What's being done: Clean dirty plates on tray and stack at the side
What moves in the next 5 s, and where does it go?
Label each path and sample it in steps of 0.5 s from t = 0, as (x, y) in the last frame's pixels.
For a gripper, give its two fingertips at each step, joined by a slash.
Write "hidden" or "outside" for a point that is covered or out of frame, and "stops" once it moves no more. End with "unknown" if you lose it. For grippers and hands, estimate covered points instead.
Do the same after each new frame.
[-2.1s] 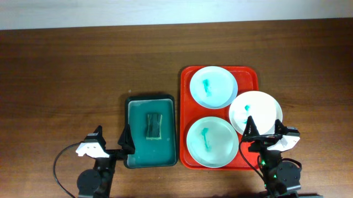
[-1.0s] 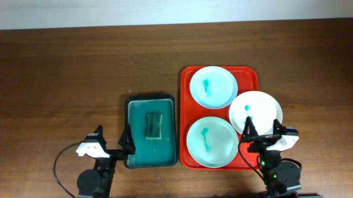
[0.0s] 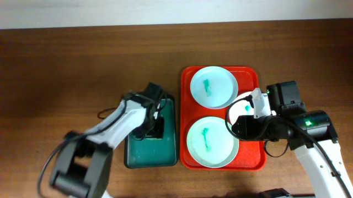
green sponge: (154, 127) (155, 124) (153, 128) (154, 130) (154, 131) (169, 129) (184, 127) (198, 128) (207, 139) (199, 134) (169, 114)
pale green plate: (212, 142) (212, 142) (212, 142) (212, 142) (212, 142) (212, 140) (212, 137) (211, 136) (211, 138) (211, 138) (212, 133)
robot's left gripper: (145, 135)/(158, 134) (146, 118)/(160, 117) (143, 117)/(158, 117) (150, 129)/(158, 129) (152, 129)/(152, 129) (169, 107)/(169, 107) (207, 135)/(207, 135) (208, 125)/(208, 125) (206, 148)/(206, 148) (195, 129)/(195, 129) (160, 106)/(160, 106)
robot's right gripper: (233, 129)/(246, 129) (233, 129)/(246, 129) (243, 132)/(257, 136) (242, 138)/(256, 144) (238, 141)/(252, 147) (234, 143)/(234, 143) stops

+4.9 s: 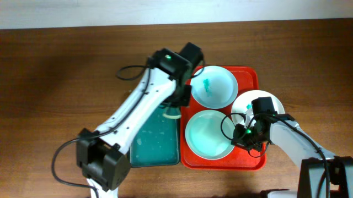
green sponge: (173, 111) (154, 127) (151, 130) hidden hidden (151, 130) stops
pale green plate: (211, 135) (216, 126) (173, 115) (161, 108) (161, 103) (165, 105) (257, 104) (310, 106) (300, 110) stops
white plate: (258, 114) (258, 114) (258, 114) (258, 114) (258, 114) (258, 114) (258, 114) (255, 116) (248, 122) (232, 133) (217, 142)
light blue plate: (213, 87) (213, 87) (213, 87) (213, 87) (213, 87) (213, 87) (213, 87) (213, 87) (212, 87) (206, 87) (206, 87)
robot's left gripper: (175, 104)/(175, 104) (139, 123)/(161, 122) (100, 106)/(131, 98) (100, 106)/(131, 98) (100, 106)/(131, 98) (100, 106)/(131, 98) (99, 105)/(130, 98) (99, 105)/(130, 98) (99, 105)/(130, 98) (99, 105)/(130, 97) (132, 124)/(151, 123)
robot's right gripper: (233, 144)/(233, 144) (239, 146)/(239, 146) (182, 118)/(182, 118) (186, 99)/(186, 99) (187, 99)/(187, 99) (188, 93)/(189, 93) (272, 99)/(272, 99) (313, 121)/(319, 130) (265, 115)/(279, 120) (256, 140)/(256, 141) (244, 135)/(249, 136)

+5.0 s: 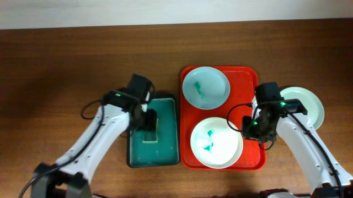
green sponge: (151, 130) (152, 134) (153, 131) (154, 126) (158, 125) (180, 130) (212, 138) (214, 134) (205, 130) (214, 138) (222, 141)
white plate: (217, 142) (217, 142) (217, 142) (217, 142) (216, 142) (216, 141) (217, 139) stops
robot's left gripper: (132, 124)/(151, 123) (144, 127)/(161, 128) (142, 118)/(159, 120) (153, 129)/(153, 129) (154, 119)/(154, 119) (204, 121)/(204, 121) (196, 133)/(196, 133) (218, 139)/(218, 139) (211, 125)/(211, 125) (200, 125)/(200, 125) (221, 139)/(221, 139)
robot's right gripper: (244, 135)/(249, 136) (244, 135)/(249, 136) (244, 136)/(250, 137) (242, 141)/(252, 143) (238, 140)/(243, 141) (240, 146)/(240, 146) stops

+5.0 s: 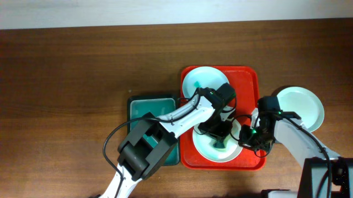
green sponge: (222, 141) (174, 120) (155, 120) (155, 128) (155, 128) (156, 128) hidden hidden (156, 128) stops
white plate: (218, 137) (217, 137) (219, 131) (208, 120) (177, 108) (168, 106) (170, 104) (187, 96) (222, 83) (285, 103) (298, 108)
robot's left gripper: (221, 139)/(221, 139) (198, 120)/(198, 120) (149, 129)/(160, 128) (126, 107)/(155, 103) stops
robot's right gripper: (241, 146)/(241, 146) (240, 146)/(241, 146) (241, 146)/(241, 146) (211, 125)/(211, 125) (197, 104)/(197, 104) (192, 105)/(192, 105) (195, 100)/(195, 100) (192, 102)/(192, 102) (218, 101)/(218, 101) (318, 132)/(320, 134) (235, 89)/(246, 89)

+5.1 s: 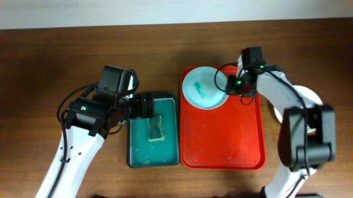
green sponge: (156, 128) (156, 128) (156, 128) (156, 130) (158, 132) (158, 132) (162, 116) (182, 114) (215, 124) (213, 117) (212, 115)
light blue plate: (206, 87) (218, 110) (216, 128) (216, 128) (216, 128) (216, 128) (216, 127) (216, 125) stops
robot's left gripper: (125, 106)/(154, 103) (125, 106)/(154, 102) (126, 107)/(155, 103) (157, 139)/(157, 139) (153, 121)/(155, 121) (149, 133)/(159, 132) (158, 111)/(158, 111) (186, 105)/(186, 105) (208, 123)/(208, 123) (219, 121)/(219, 121) (207, 108)/(207, 108)
robot's right gripper: (226, 89)/(236, 90) (241, 135)/(241, 135) (246, 122)/(255, 124) (246, 126)/(254, 128) (246, 126)/(254, 128) (246, 128)/(254, 130) (243, 126)/(253, 129) (239, 131)/(239, 131) stops

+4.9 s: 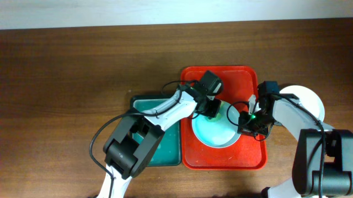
green sponge: (213, 112) (208, 124) (194, 124) (160, 119) (159, 127) hidden (159, 124) (159, 124) hidden hidden hidden
light blue plate: (217, 124) (216, 128) (216, 128) (217, 128) (210, 129) (173, 130) (176, 117) (170, 108) (167, 105) (175, 103) (191, 100)
robot's left gripper: (211, 110)/(211, 110) (206, 121)/(206, 121) (199, 118)/(199, 118) (158, 120)/(158, 120) (140, 112)/(157, 111) (110, 108)/(139, 101) stops
robot's right gripper: (239, 133)/(239, 133) (239, 134)/(239, 134) (239, 134)/(239, 134) (239, 134)/(240, 134) (244, 129)/(244, 129) (198, 125)/(199, 125) (203, 108)/(204, 108) (195, 102)/(195, 102) (190, 103)/(190, 103) (191, 102)/(191, 102) (203, 100)/(204, 100)

